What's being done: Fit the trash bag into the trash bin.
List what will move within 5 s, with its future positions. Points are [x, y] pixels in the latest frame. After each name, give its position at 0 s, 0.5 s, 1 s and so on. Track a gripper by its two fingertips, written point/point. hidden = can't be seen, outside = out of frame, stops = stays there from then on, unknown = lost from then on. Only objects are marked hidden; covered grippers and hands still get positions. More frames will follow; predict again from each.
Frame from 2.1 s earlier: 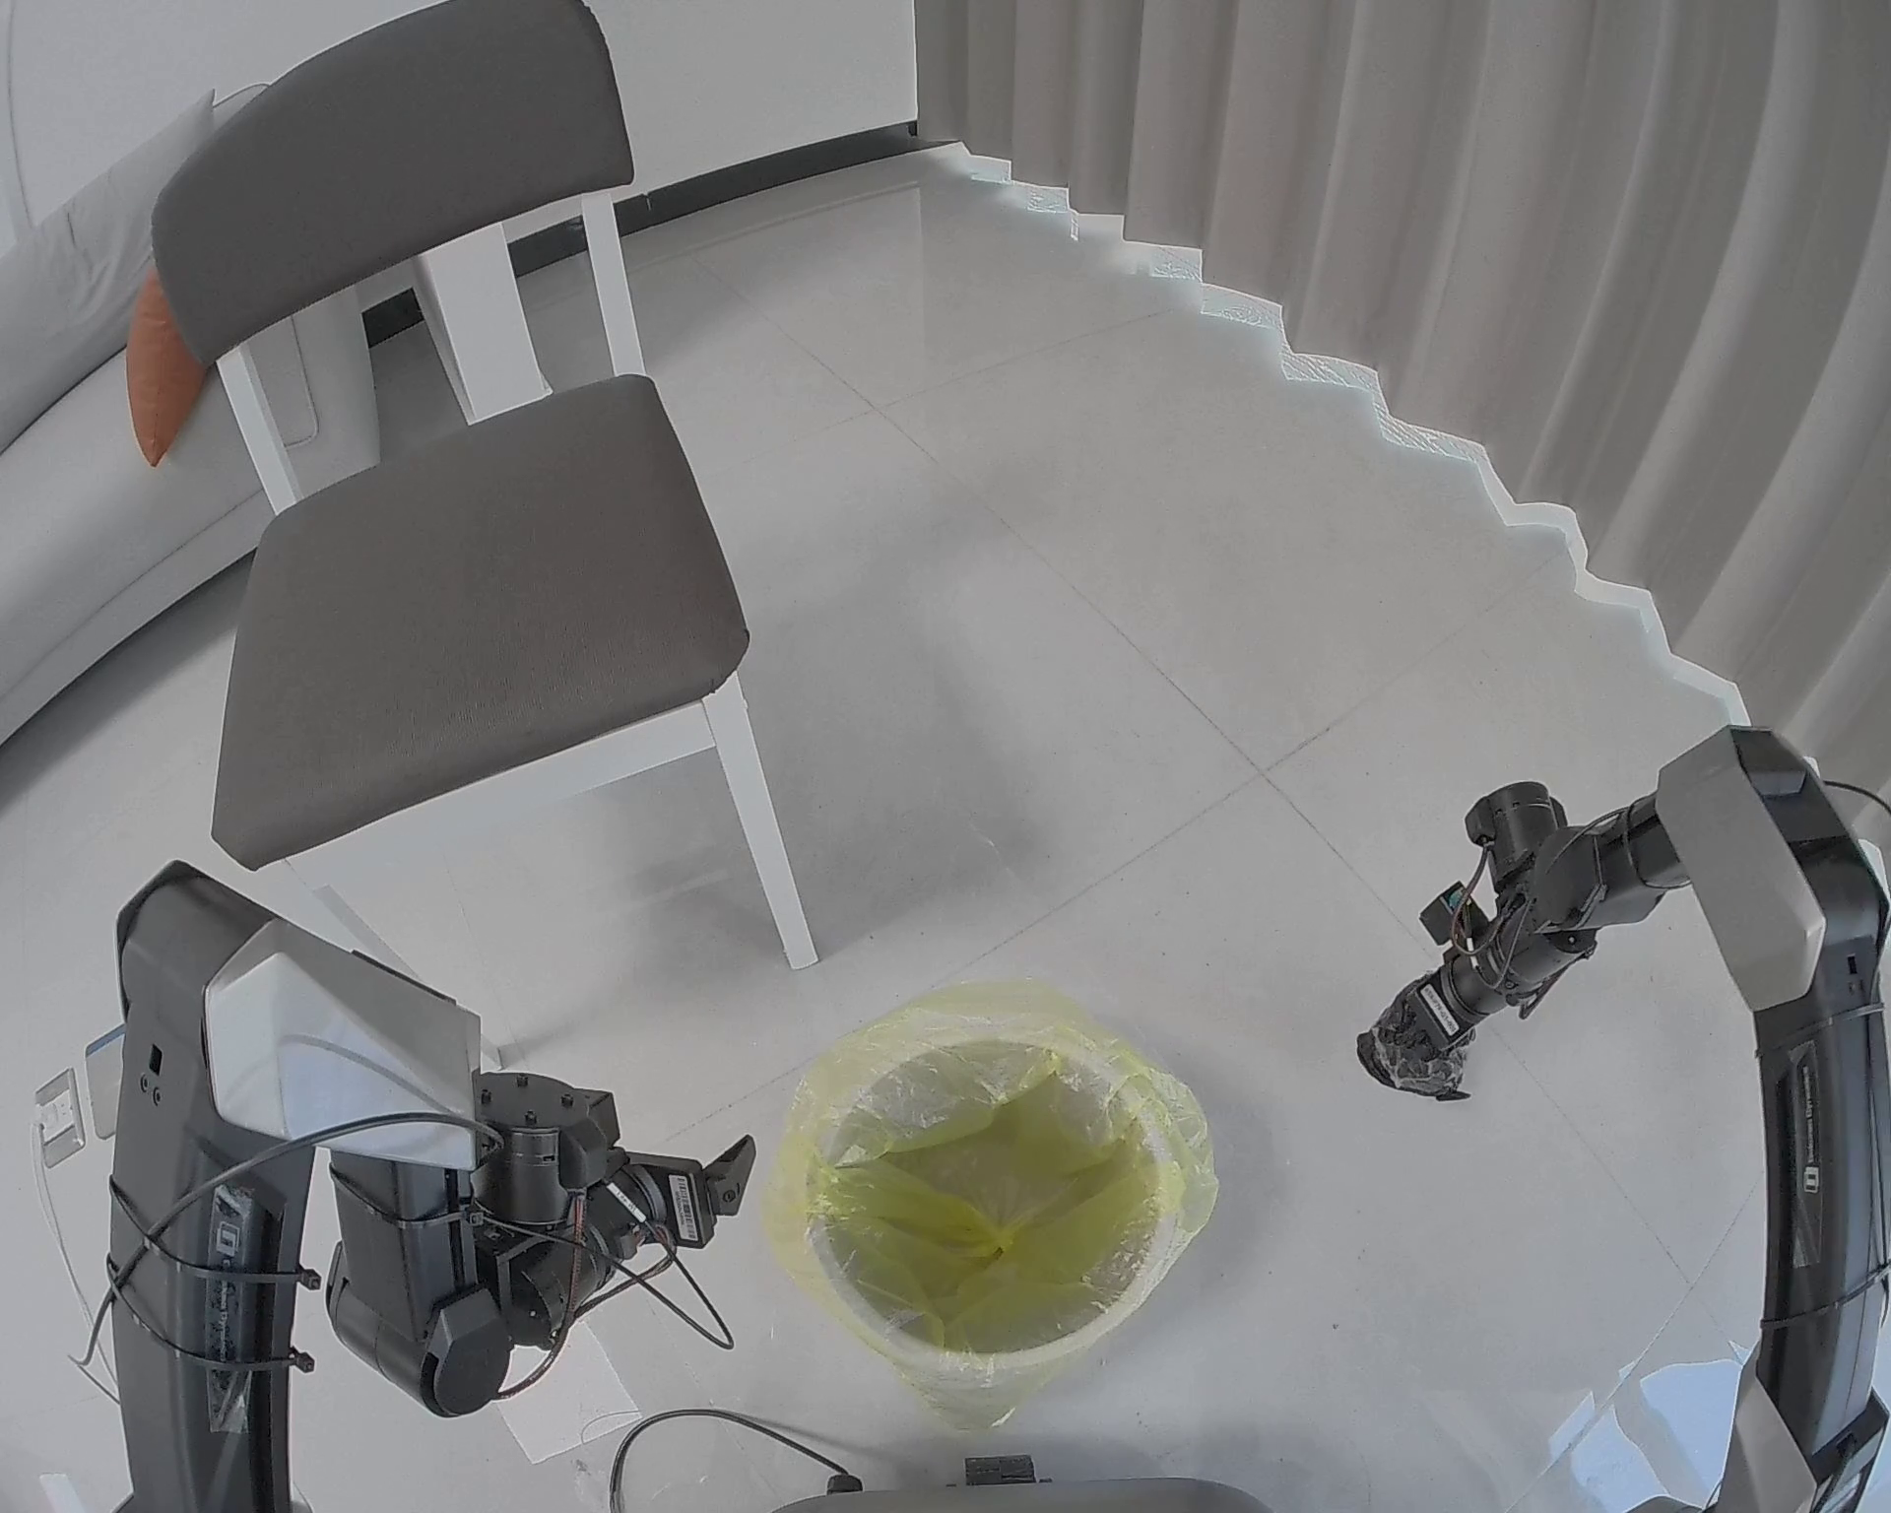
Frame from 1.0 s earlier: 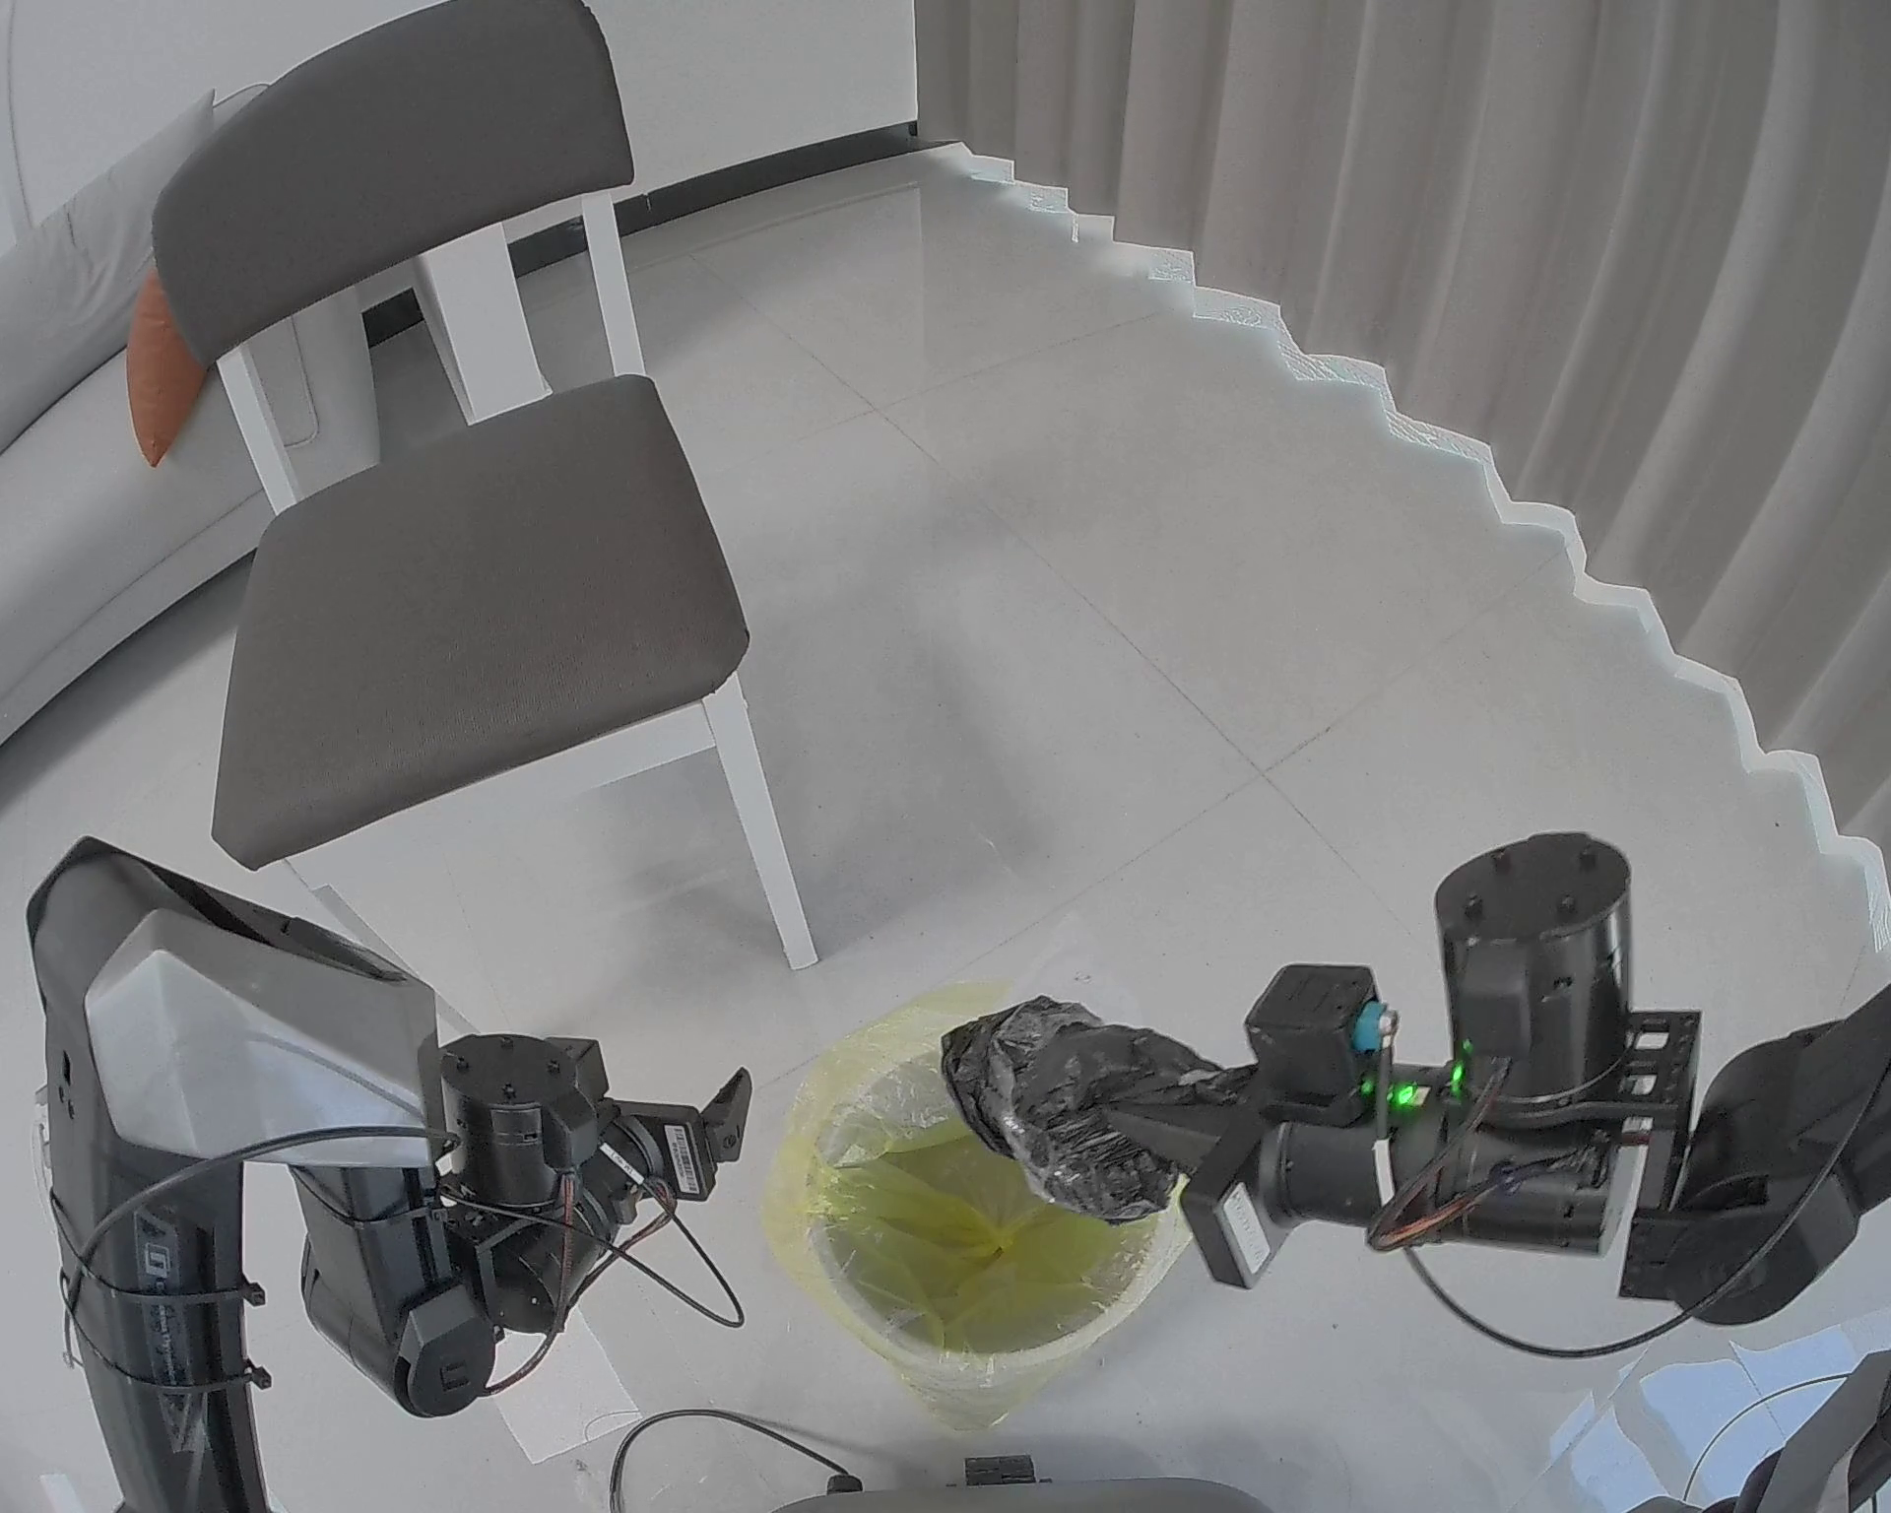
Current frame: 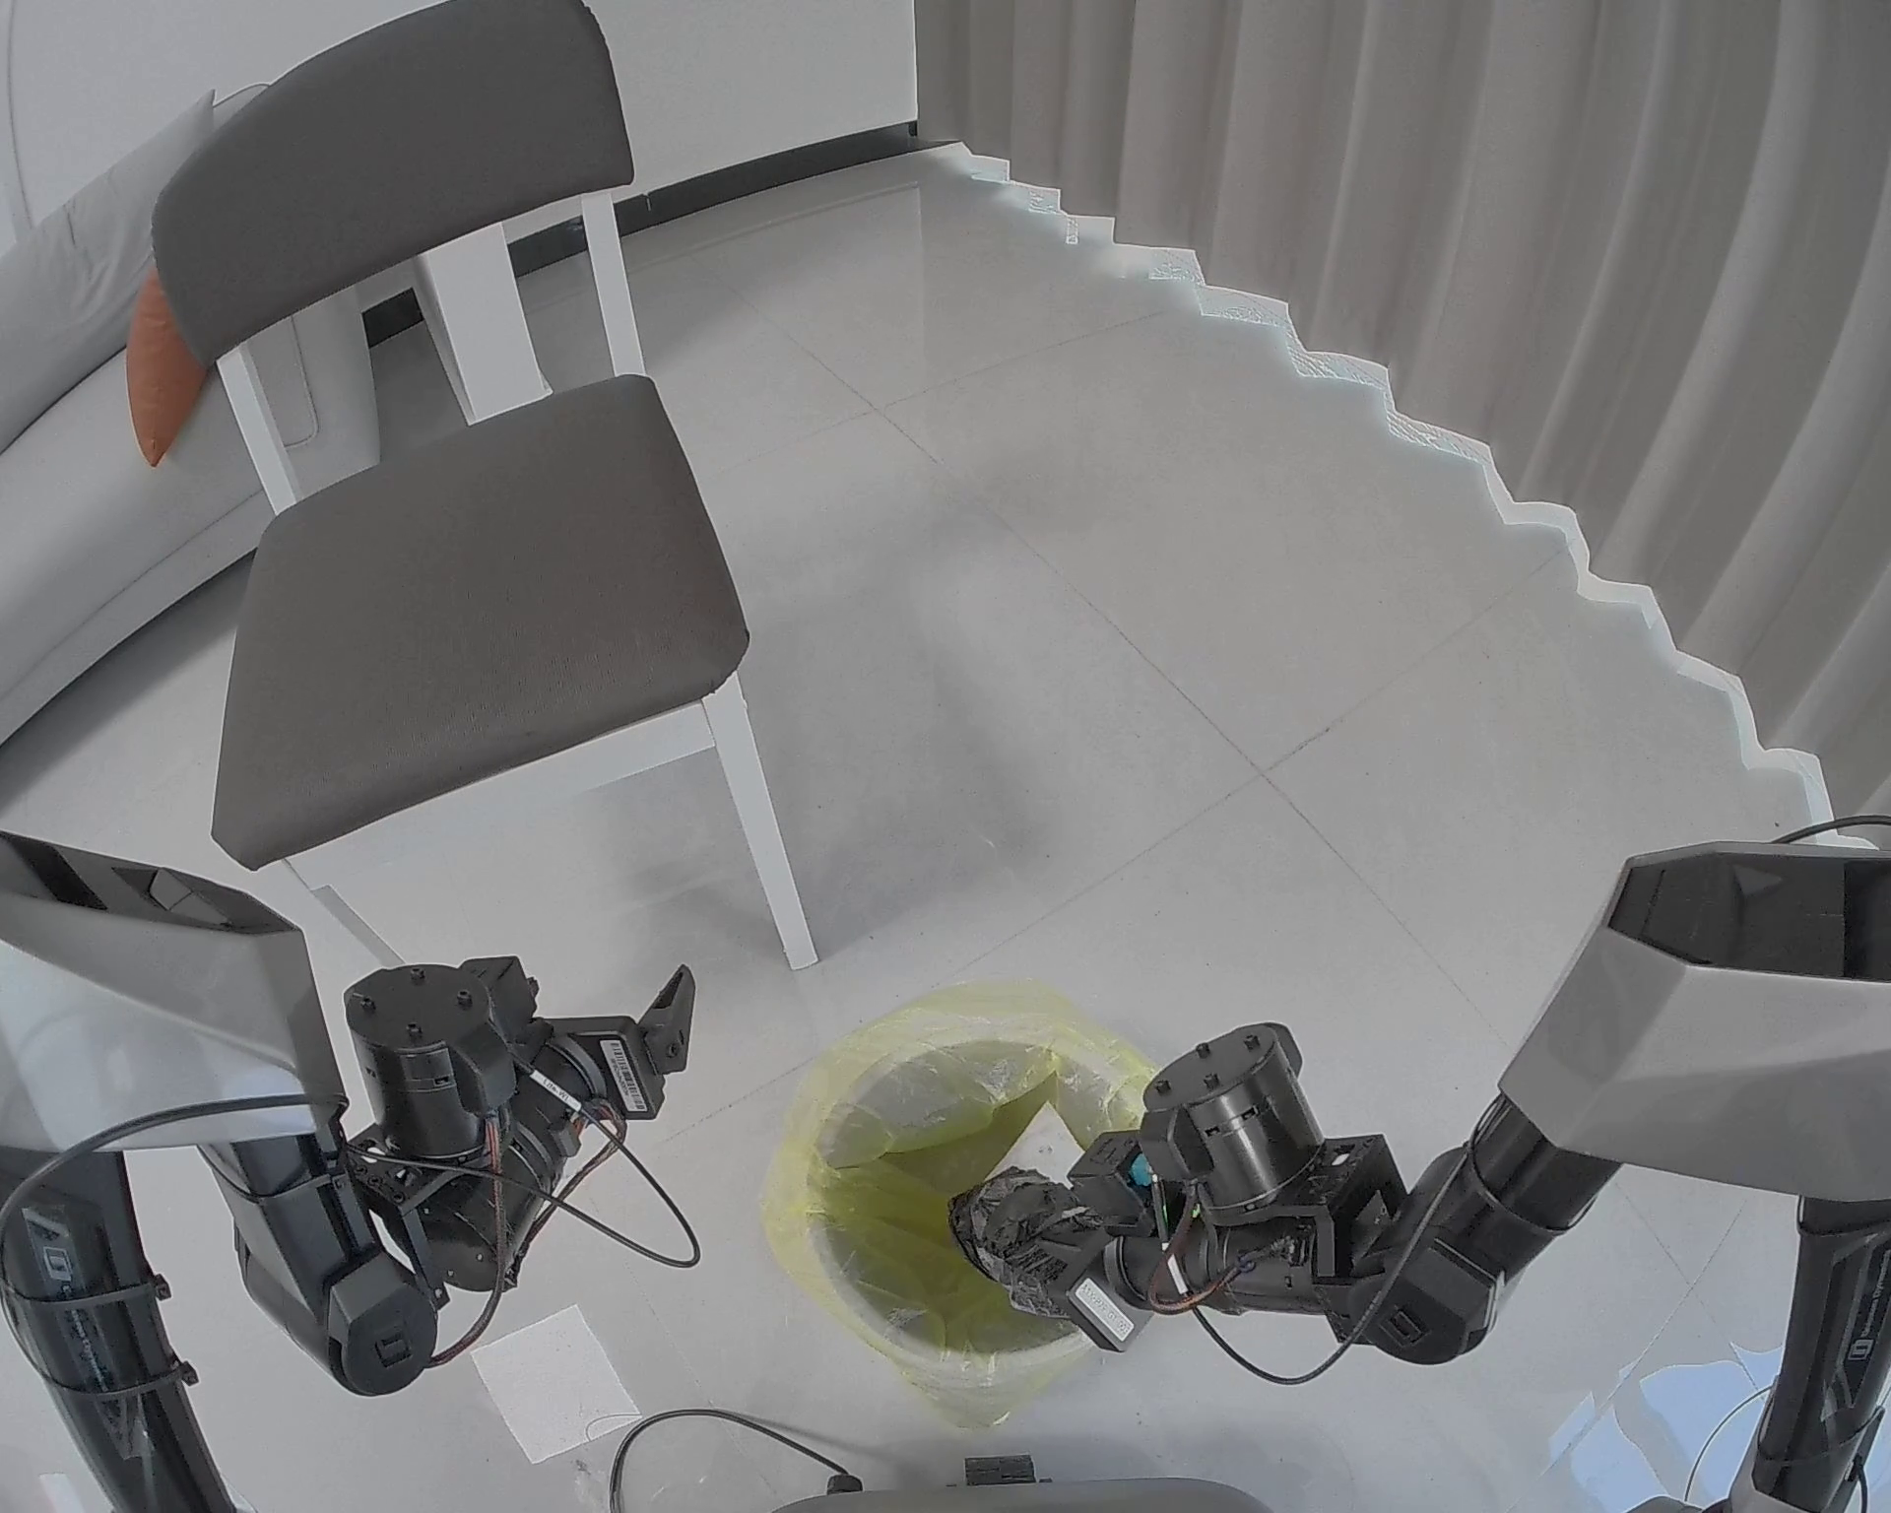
crumpled black plastic bag: [1025, 1238] [984, 1191] [966, 1161] [993, 1150] [993, 1173] [1008, 1170] [1025, 1173] [990, 1194] [991, 1206] stops
robot's left gripper: [541, 991]/[687, 986] [543, 1014]/[688, 1005] [603, 999]/[749, 995] [616, 1002]/[762, 1000] [627, 1006]/[772, 1007] [648, 1022]/[793, 1026] [648, 1022]/[792, 1025] [614, 1010]/[754, 1006] [565, 987]/[704, 977] [568, 990]/[707, 979] [582, 998]/[722, 991]
robot's right gripper: [1046, 1234]/[1051, 1228] [994, 1164]/[1000, 1158] [978, 1123]/[983, 1117] [1009, 1104]/[1014, 1098] [1003, 1132]/[1009, 1126] [1022, 1132]/[1027, 1126] [1038, 1139]/[1044, 1132] [990, 1165]/[995, 1158] [1001, 1206]/[1005, 1199] [1001, 1215]/[1005, 1208] [962, 1253]/[1027, 1152]

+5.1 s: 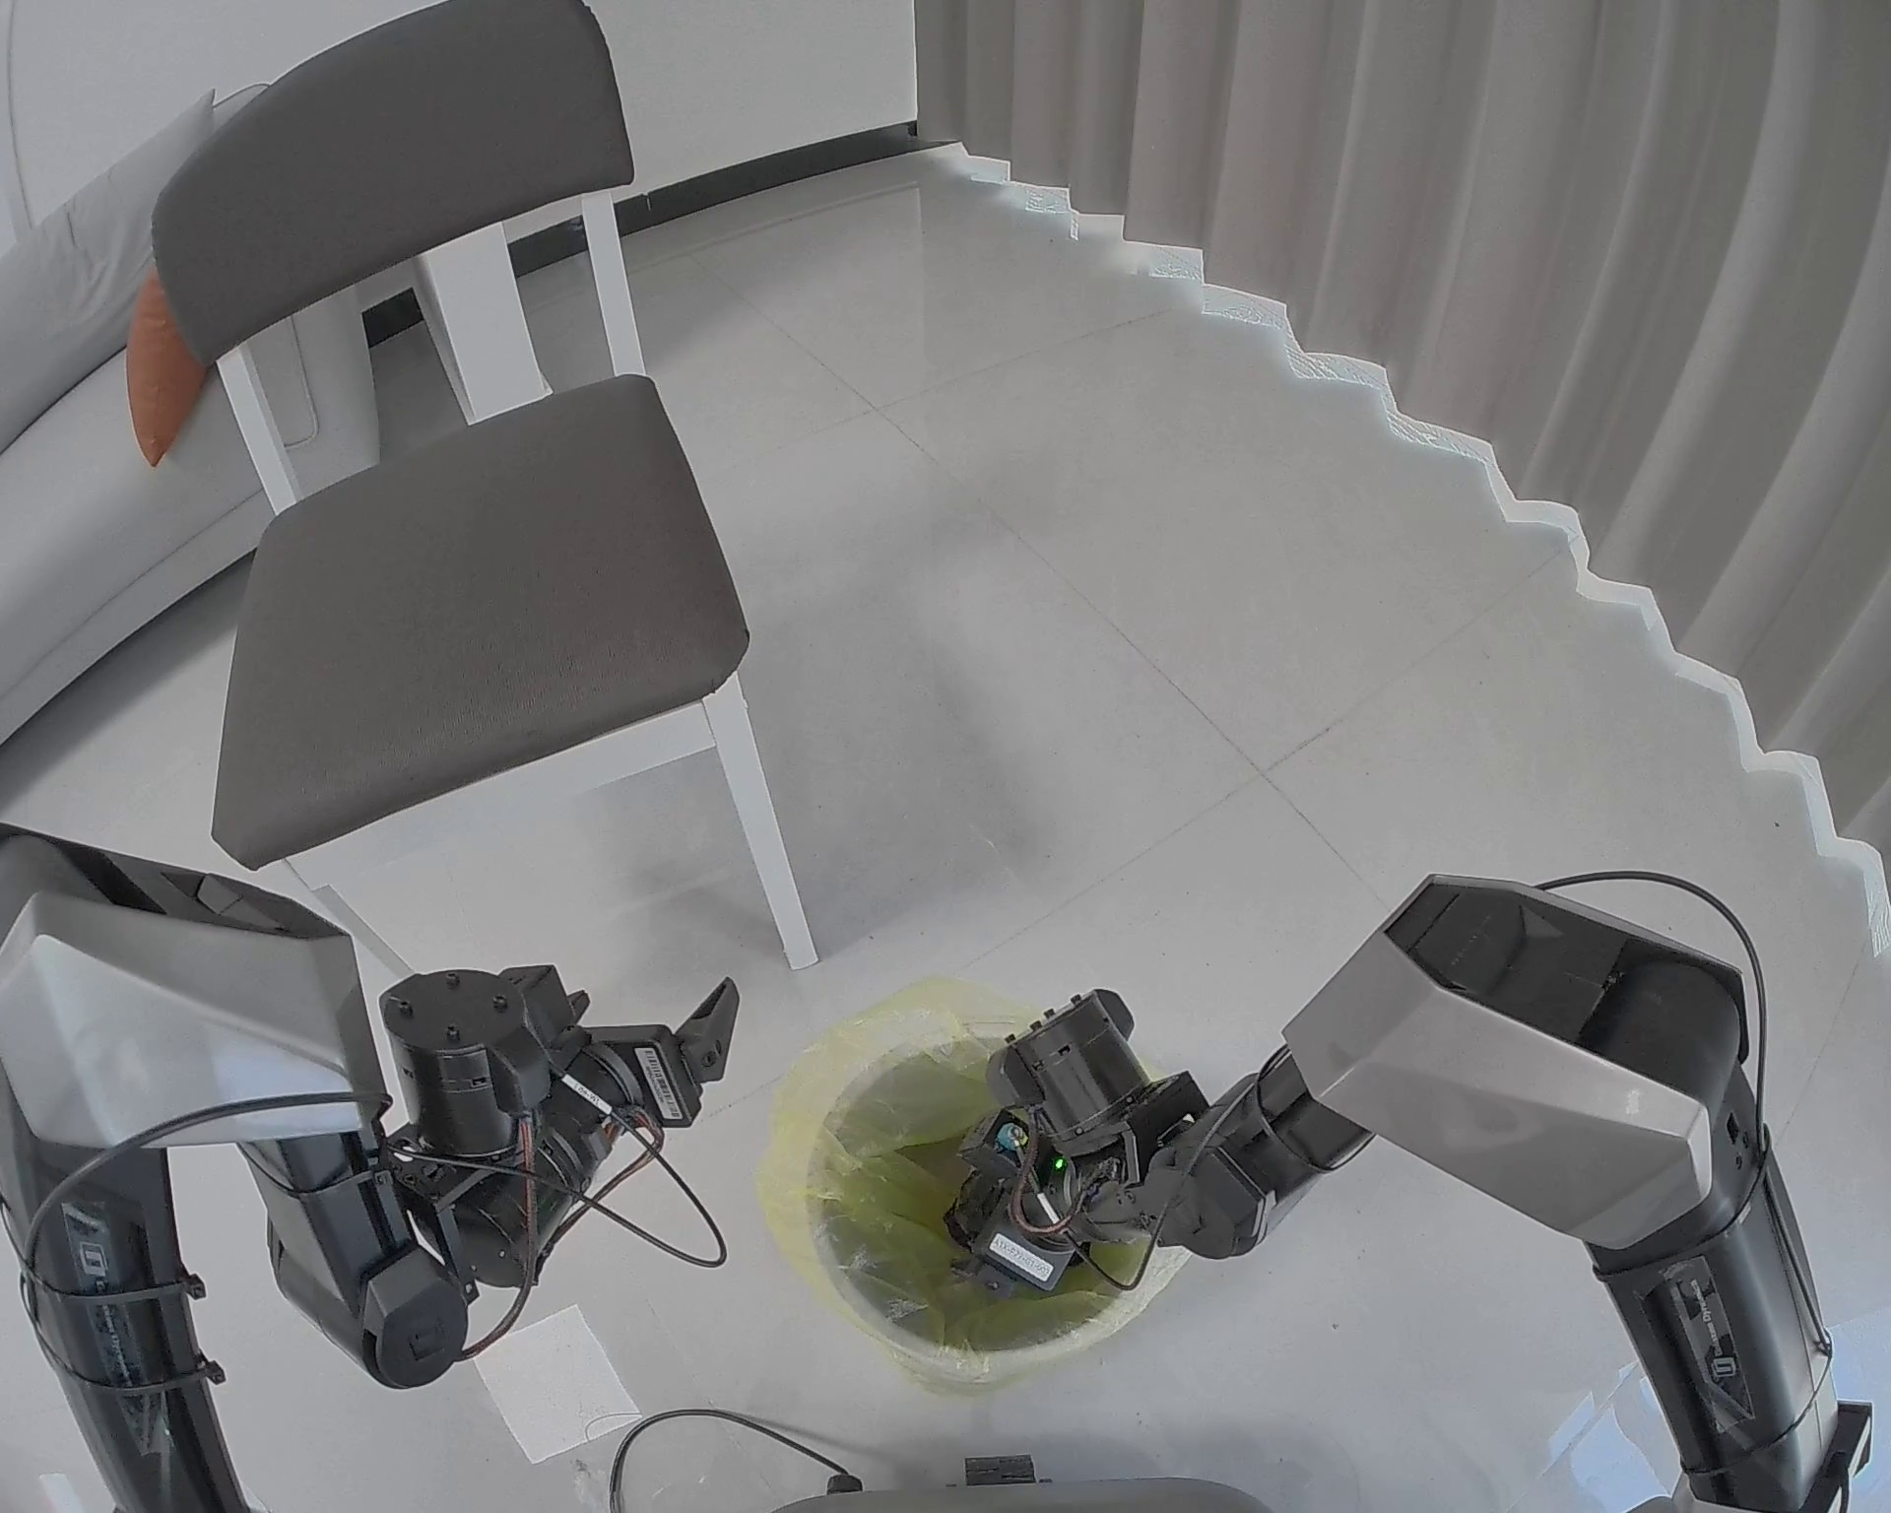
crumpled black plastic bag: [999, 1214] [992, 1203] [966, 1188] [940, 1223] stops
robot's left gripper: [592, 1004]/[733, 998] [659, 1014]/[798, 1017] [684, 1022]/[812, 1042] [699, 1032]/[822, 1054] [710, 1035]/[830, 1057] [619, 1032]/[741, 1047] [599, 1032]/[723, 1045] [601, 1015]/[728, 1027] [584, 958]/[734, 985] [366, 969]/[521, 1010] [142, 1118]/[261, 1174]
robot's right gripper: [958, 1258]/[1030, 1146] [963, 1206]/[1047, 1085] [1141, 1023]/[1259, 915] [1200, 1007]/[1319, 902] [1208, 1058]/[1319, 955] [1175, 1114]/[1267, 1022] [1165, 1108]/[1246, 1022] [1197, 1091]/[1279, 1005] [1357, 925]/[1465, 836] [1606, 879]/[1718, 802] [1827, 1022]/outside

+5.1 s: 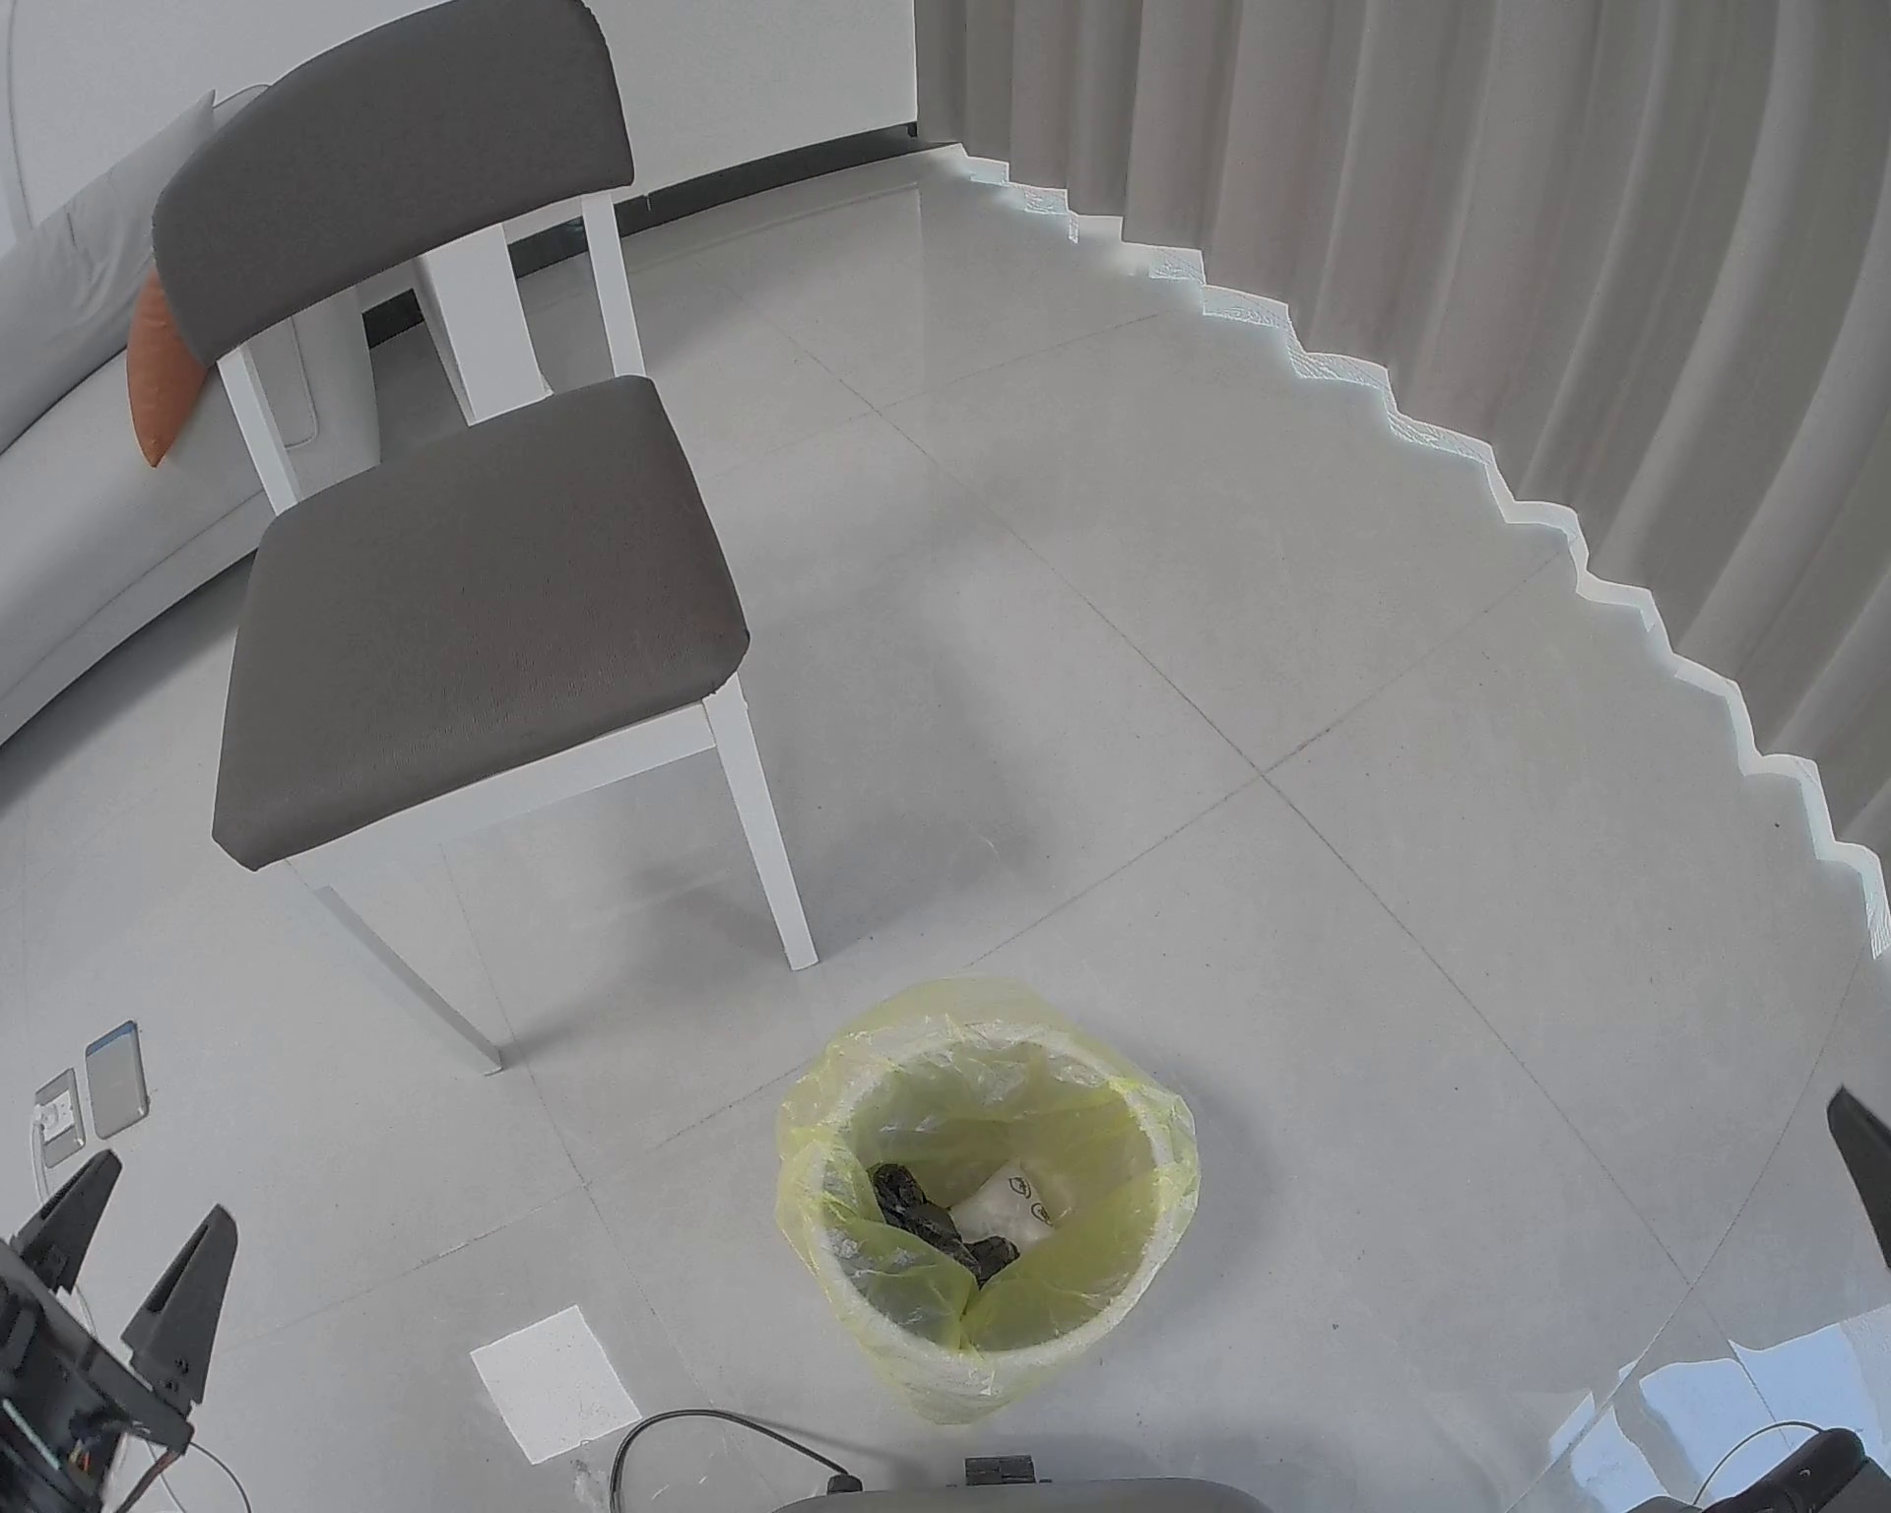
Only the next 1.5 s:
robot's left gripper: [124, 1166]/[238, 1227] [94, 1255]/[215, 1327] stops
robot's right gripper: [1843, 1087]/outside [1773, 1301]/[1861, 1195] [1761, 1304]/[1867, 1191] [1806, 1244]/outside

